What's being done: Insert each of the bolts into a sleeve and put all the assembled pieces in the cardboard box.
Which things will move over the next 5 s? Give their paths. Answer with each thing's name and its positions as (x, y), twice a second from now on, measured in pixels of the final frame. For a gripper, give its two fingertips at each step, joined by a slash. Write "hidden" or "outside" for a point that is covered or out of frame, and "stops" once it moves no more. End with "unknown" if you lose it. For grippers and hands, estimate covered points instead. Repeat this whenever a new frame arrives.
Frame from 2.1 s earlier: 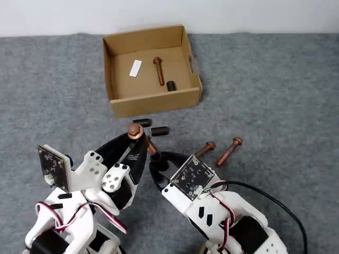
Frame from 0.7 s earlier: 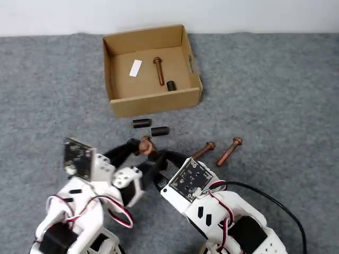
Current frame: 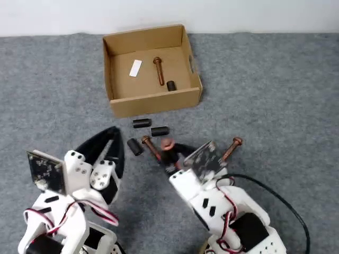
copper bolt: (172, 156) (185, 113) (163, 65) (152, 63) (148, 69) stops
black sleeve: (171, 154) (184, 110) (162, 61) hidden hidden hidden hidden hidden (161, 91) (161, 91) hidden
left gripper: (114, 128)/(119, 130) (90, 149)/(95, 150) (95, 153)/(100, 154) (95, 154)/(100, 155) (94, 154)/(99, 155) (85, 155)/(91, 156) (85, 155)/(91, 156) (84, 155)/(89, 156) (82, 156)/(87, 157) (82, 156)/(87, 157) (89, 154)/(94, 155)
right gripper: (163, 155)/(175, 146) (175, 111)/(189, 107) (154, 65)/(167, 61) (147, 60)/(159, 56) (150, 71)/(168, 64) (162, 86)/(179, 77) (166, 116)/(176, 104) (162, 127)/(171, 113) (158, 138)/(165, 122) (158, 138)/(163, 126) (163, 131)/(168, 120)

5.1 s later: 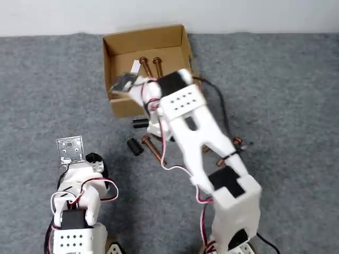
copper bolt: (154, 150) (154, 150) (154, 150) (154, 150) (154, 150) (154, 150) (154, 150) (154, 152) (166, 135) (152, 149) (144, 153)
black sleeve: hidden hidden hidden hidden (277, 168) (276, 169) (275, 170) (275, 170) (266, 163) (262, 165) (228, 162)
left gripper: (91, 154)/(96, 155) (96, 156)/(101, 157) (96, 150)/(104, 152) (120, 133)/(133, 134) (133, 138)/(149, 138) (137, 142)/(153, 141) (140, 146)/(156, 143) (147, 145)/(156, 143) (160, 125)/(169, 124) (147, 138)/(156, 138) (139, 143)/(149, 144)
right gripper: (164, 129)/(169, 119) (215, 122)/(226, 117) (263, 151)/(275, 151) (272, 167)/(284, 170) (270, 167)/(283, 171) (269, 167)/(282, 171) (269, 168)/(282, 171) (269, 168)/(282, 171) (257, 162)/(272, 165) (253, 161)/(267, 167) (219, 160)/(234, 160)

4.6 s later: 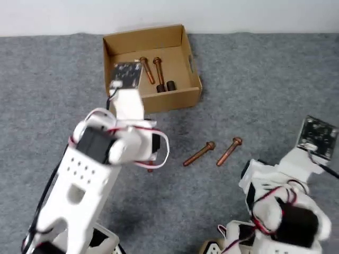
copper bolt: (149, 152) (143, 153) (143, 144) (140, 138) (152, 149) (155, 154) (164, 161) (170, 165) (196, 136) (188, 101) (177, 81)
black sleeve: (261, 166) (220, 161) (197, 167) (176, 176) (171, 170) (170, 168) (170, 167) (171, 166) (195, 136) hidden hidden
left gripper: (144, 141)/(154, 141) (137, 143)/(148, 145) (132, 135)/(144, 136) (129, 132)/(141, 132) (139, 140)/(152, 140) (142, 146)/(155, 146) (148, 151)/(162, 152) (138, 146)/(161, 150) (102, 143)/(111, 146) (96, 149)/(101, 151) (97, 154)/(102, 155)
right gripper: (252, 161)/(266, 167) (211, 160)/(226, 158) (189, 167)/(202, 162) (167, 177)/(179, 168) (163, 172)/(174, 162) (161, 168)/(172, 159) (162, 167)/(173, 157) (162, 168)/(173, 157) (186, 136)/(200, 130) (180, 102)/(193, 98) (169, 84)/(183, 79)

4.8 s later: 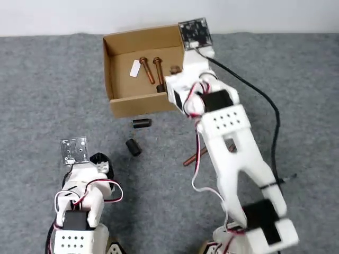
black sleeve: (161, 91) (149, 91) (136, 92) (128, 92) (121, 93) (115, 94) stops
left gripper: (97, 154)/(102, 156) (97, 154)/(102, 155) (97, 153)/(103, 155) (97, 153)/(103, 155) (97, 153)/(103, 155) (97, 153)/(103, 155) (97, 153)/(103, 155) (97, 153)/(103, 155) (97, 153)/(103, 155) (100, 153)/(105, 154) (112, 152)/(118, 154)
right gripper: (170, 83)/(183, 78) (168, 87)/(183, 80) (166, 92)/(183, 81) (160, 103)/(175, 89) (151, 117)/(163, 102) (143, 132)/(151, 114) (140, 131)/(147, 116) (140, 129)/(145, 117) (143, 121)/(151, 112) (174, 117)/(186, 113) (217, 119)/(230, 119)

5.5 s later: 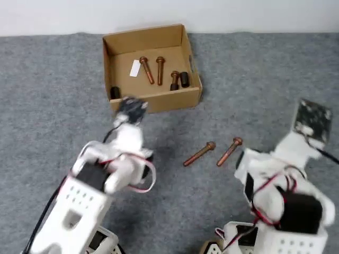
copper bolt: (200, 153) (200, 153) (200, 153) (200, 153) (199, 150) (197, 140) (182, 137) (158, 137) (133, 137) (125, 139) (135, 144)
black sleeve: hidden (271, 170) (271, 170) (272, 170) (272, 170) (271, 170) (255, 169) (229, 167) (202, 165) (174, 168) (156, 169)
left gripper: (145, 151)/(151, 155) (172, 137)/(181, 143) (185, 140)/(195, 149) (199, 144)/(209, 154) (200, 142)/(208, 150) (200, 131)/(207, 138) (183, 127)/(190, 132) (153, 129)/(162, 132) (124, 130)/(134, 131) (113, 135)/(125, 135) (123, 140)/(134, 140)
right gripper: (246, 152)/(258, 158) (261, 166)/(276, 172) (262, 166)/(277, 173) (262, 166)/(278, 173) (262, 166)/(277, 173) (262, 167)/(277, 173) (246, 166)/(261, 170) (220, 165)/(234, 165) (194, 165)/(208, 160) (165, 168)/(177, 159) (147, 169)/(158, 159)

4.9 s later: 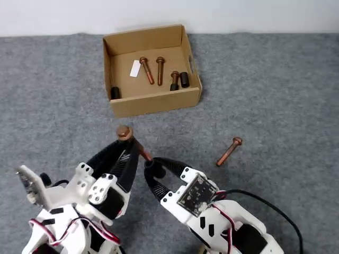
copper bolt: (135, 143) (137, 145) (138, 146) (138, 143) (142, 146) (152, 157) (163, 164) (185, 143) (192, 98) (178, 58) hidden
black sleeve: (156, 169) (157, 168) (159, 166) (159, 166) (159, 166) (159, 166) (164, 163) (183, 141) (191, 95) (177, 54) hidden
left gripper: (123, 139)/(134, 140) (125, 141)/(136, 142) (126, 142)/(138, 142) (127, 139)/(138, 139) (132, 141)/(144, 142) (134, 148)/(154, 152) (129, 152)/(153, 156) (96, 144)/(108, 144) (78, 149)/(83, 150) (84, 151)/(89, 153) (89, 153)/(94, 155)
right gripper: (147, 169)/(158, 159) (148, 168)/(159, 158) (149, 167)/(160, 156) (149, 166)/(161, 156) (149, 166)/(161, 156) (150, 167)/(161, 156) (154, 164)/(166, 153) (174, 141)/(188, 133) (182, 97)/(196, 92) (168, 61)/(181, 56) (160, 80)/(172, 71)

